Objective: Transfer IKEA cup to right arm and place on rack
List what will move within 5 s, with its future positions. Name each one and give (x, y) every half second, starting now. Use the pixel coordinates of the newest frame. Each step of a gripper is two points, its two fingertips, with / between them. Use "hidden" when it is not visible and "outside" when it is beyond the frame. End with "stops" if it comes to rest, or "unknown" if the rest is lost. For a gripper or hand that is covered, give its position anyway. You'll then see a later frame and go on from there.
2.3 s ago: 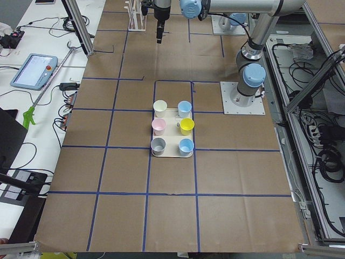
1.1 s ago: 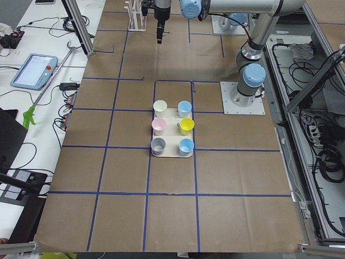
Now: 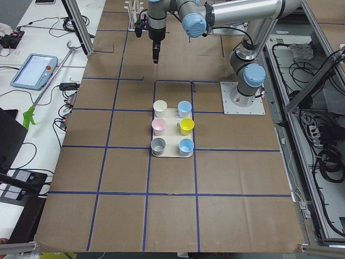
cream plastic cup: (160, 108) (160, 108) (160, 108) (160, 108) (160, 108) (160, 109) (160, 110) (158, 103) (156, 91) (153, 80) (141, 68)
robot's left gripper: (157, 70)/(159, 57) (162, 90)/(164, 77) (161, 100)/(163, 87) (160, 107)/(162, 95) (161, 109)/(163, 97) (161, 108)/(162, 97) (161, 104)/(161, 103) (157, 101)/(157, 101) (156, 88)/(156, 87) (155, 72)/(155, 71) (140, 64)/(141, 63)
robot's right gripper: outside outside outside outside outside outside outside outside outside outside/(148, 1) outside/(152, 5)

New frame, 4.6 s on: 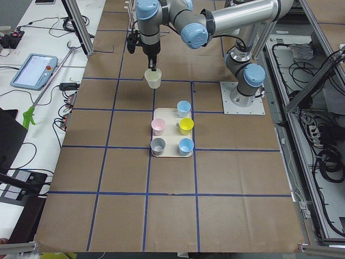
cream plastic cup: (153, 78) (139, 66) (125, 53) (129, 43) (134, 33) (138, 25) (138, 23) stops
robot's left gripper: (155, 71)/(155, 70) (138, 61)/(138, 61) (126, 41)/(127, 41) (132, 31)/(132, 31) (140, 27)/(141, 27) (146, 25)/(146, 25) (147, 22)/(147, 22) stops
robot's right gripper: outside/(148, 2) outside/(152, 6) outside/(153, 7) outside/(151, 10) outside/(151, 10) outside/(151, 11) (147, 6)/(152, 17) (148, 10)/(153, 22) (143, 14)/(148, 25) (136, 14)/(142, 26) (134, 14)/(139, 26)

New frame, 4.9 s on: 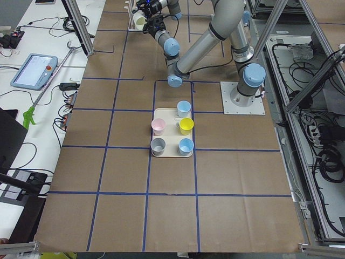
cream plastic cup: (139, 21) (139, 21) (139, 21) (138, 18) (136, 15) (135, 13) hidden hidden hidden (125, 1) (126, 6)
robot's left gripper: (147, 21)/(147, 21) (147, 21)/(147, 20) (146, 20)/(147, 20) (143, 21)/(149, 18) (138, 27)/(150, 20) (130, 35)/(142, 27) (117, 49)/(125, 37) (119, 53)/(123, 42) (136, 52)/(138, 41) (155, 46)/(156, 35) (163, 48)/(163, 37)
robot's right gripper: (134, 14)/(139, 26) (134, 16)/(138, 26) (134, 17)/(138, 26) (134, 17)/(138, 26) (132, 14)/(136, 23) (126, 1)/(129, 10) outside outside outside outside (122, 4)/outside

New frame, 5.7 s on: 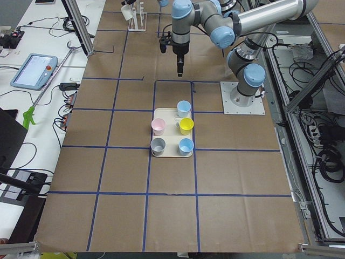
light blue plastic cup: (184, 109) (184, 109) (184, 109) (184, 109) (184, 109) (184, 109) (181, 107) (178, 106) (165, 93) (144, 77) (123, 61)
robot's left gripper: (182, 80)/(182, 68) (184, 91)/(184, 79) (183, 98)/(183, 86) (182, 104)/(182, 92) (185, 108)/(185, 96) (185, 108)/(185, 98) (185, 104)/(185, 104) (181, 101)/(181, 101) (168, 87)/(168, 87) (149, 77)/(150, 76) (127, 56)/(128, 56)
robot's right gripper: (122, 3)/outside outside outside outside outside outside outside outside outside outside/(129, 4) outside/(144, 12)

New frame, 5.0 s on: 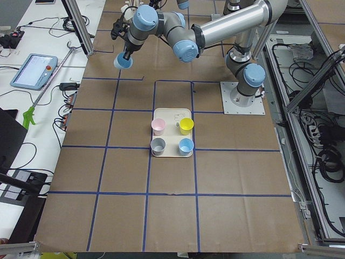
light blue plastic cup: (123, 61) (120, 42) (120, 29) (126, 27) (133, 25) (135, 23) (138, 22) (140, 20) stops
robot's left gripper: (127, 56)/(128, 56) (123, 34)/(123, 33) (131, 25)/(132, 25) (138, 27)/(138, 27) (142, 25)/(142, 25) (146, 23)/(146, 23) (147, 22)/(147, 21) stops
robot's right gripper: outside/(144, 12) (141, 2)/(146, 14) (141, 3)/(146, 15) (140, 3)/(146, 15) (141, 5)/(147, 18) (139, 10)/(145, 22) (135, 11)/(141, 24) (134, 11)/(141, 24) (135, 13)/(141, 26) (135, 16)/(140, 27) (135, 17)/(139, 26)

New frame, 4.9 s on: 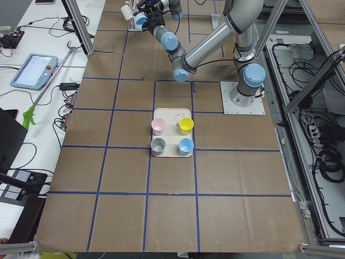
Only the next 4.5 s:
light blue plastic cup: (140, 20) (137, 17) (134, 13) (132, 10) hidden hidden hidden hidden hidden hidden
robot's left gripper: (147, 20)/(148, 20) (145, 20)/(150, 19) (140, 23)/(153, 18) (132, 31)/(146, 25) (123, 42)/(134, 34) (115, 50)/(122, 40) (120, 53)/(124, 42) (143, 52)/(144, 41) (161, 47)/(162, 36) (165, 46)/(165, 35)
robot's right gripper: (135, 17)/(139, 26) (135, 16)/(139, 26) (132, 14)/(137, 24) outside/(128, 8) outside outside outside outside outside outside

